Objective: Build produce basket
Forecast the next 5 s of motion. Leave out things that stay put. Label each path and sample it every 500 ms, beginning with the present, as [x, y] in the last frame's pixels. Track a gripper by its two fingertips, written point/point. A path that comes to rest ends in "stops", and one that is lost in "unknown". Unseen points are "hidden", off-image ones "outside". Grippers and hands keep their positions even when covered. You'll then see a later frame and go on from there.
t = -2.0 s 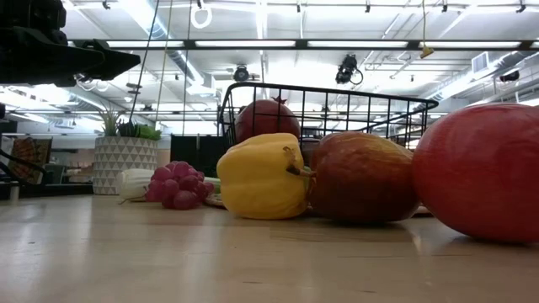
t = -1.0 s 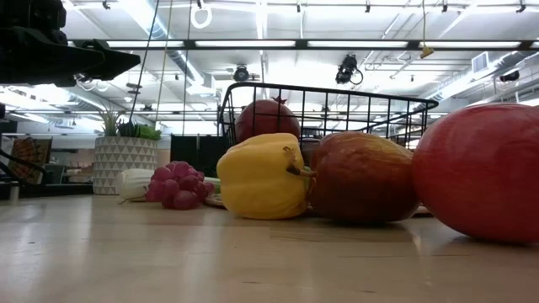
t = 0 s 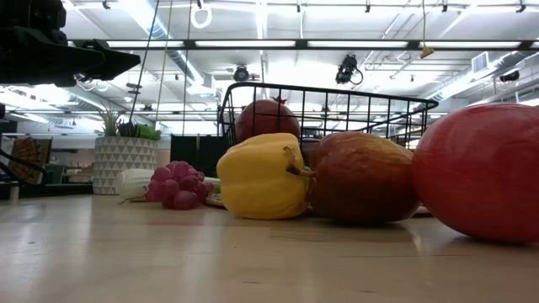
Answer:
red-orange apple: hidden hidden hidden hidden [338, 41] [343, 96] [345, 131] [343, 133] stops
robot's right gripper: outside outside outside outside [334, 68]/[328, 81] [343, 107]/[338, 117] [355, 119]/[333, 129] [330, 44]/[315, 66] outside/[318, 3] outside/[333, 43] [376, 24]/[334, 69]

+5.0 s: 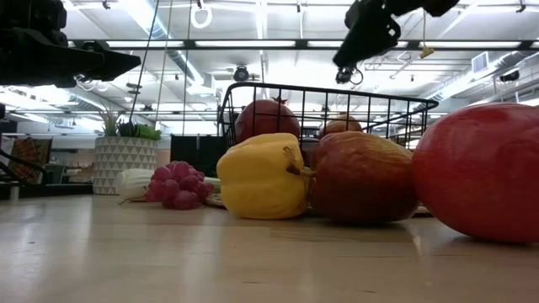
dark red pomegranate: [365, 178] [365, 178] [373, 176] [371, 123] [363, 36] hidden hidden hidden [314, 6] [308, 9] [300, 12]
robot's right gripper: [376, 24]/[334, 69] [363, 136]/[322, 134] [364, 173]/[328, 165] [366, 156]/[330, 154] [354, 19]/[326, 56] outside outside outside outside/[331, 15] outside [303, 10]/outside

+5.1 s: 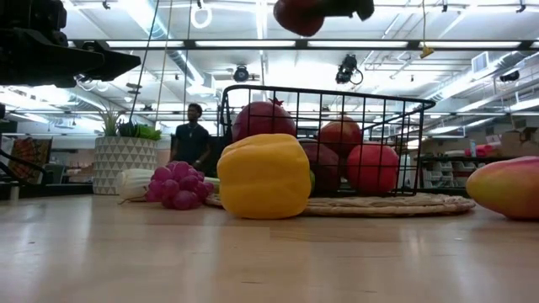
dark red pomegranate: [299, 13] [301, 10] [307, 39] [313, 21] [319, 4] hidden hidden hidden hidden [346, 115] [334, 115]
robot's right gripper: [305, 15]/outside [311, 24]/outside [303, 30]/[309, 31] [313, 54]/[332, 86] outside/[321, 37] outside outside [320, 55]/[332, 88] [330, 92]/[342, 106] [329, 109]/[342, 116] [313, 103]/[326, 113]

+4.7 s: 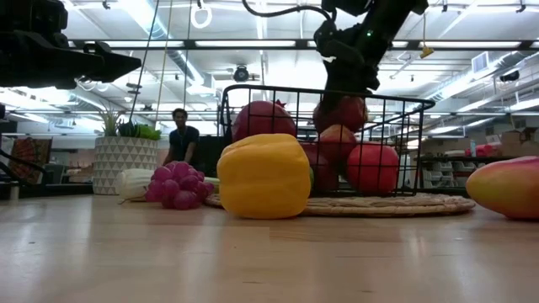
dark red pomegranate: [340, 115] [329, 115] [315, 125] [299, 133] [292, 136] stops
robot's right gripper: [323, 109]/[337, 116] [312, 102]/[325, 113] [306, 97]/[315, 105] [294, 87]/[309, 104] [288, 68]/[309, 104] [296, 48]/[314, 89] [307, 36]/[322, 71] [335, 56]/[363, 90] [333, 57]/[360, 90] [331, 50]/[357, 85] [382, 31]/[409, 60]

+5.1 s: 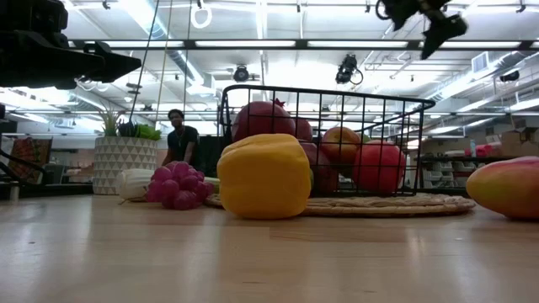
robot's right gripper: [397, 29]/[423, 57] [403, 13]/[426, 45] [407, 7]/[429, 41] [407, 7]/[429, 42] [408, 7]/[429, 42] [410, 8]/[431, 42] [443, 42]/[470, 70] [479, 55]/[509, 88] outside [537, 60]/[507, 107] outside/[529, 130]

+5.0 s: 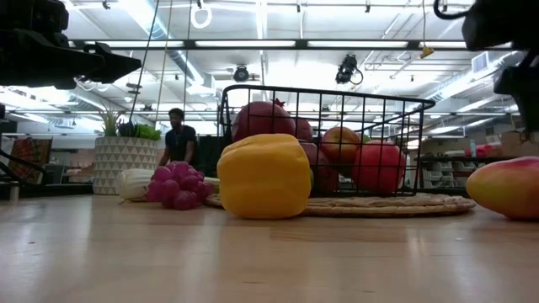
robot's right gripper: outside/[529, 130] outside/[496, 142] outside/[486, 159] outside/[503, 188] outside/[515, 197] outside/[532, 201] outside stops

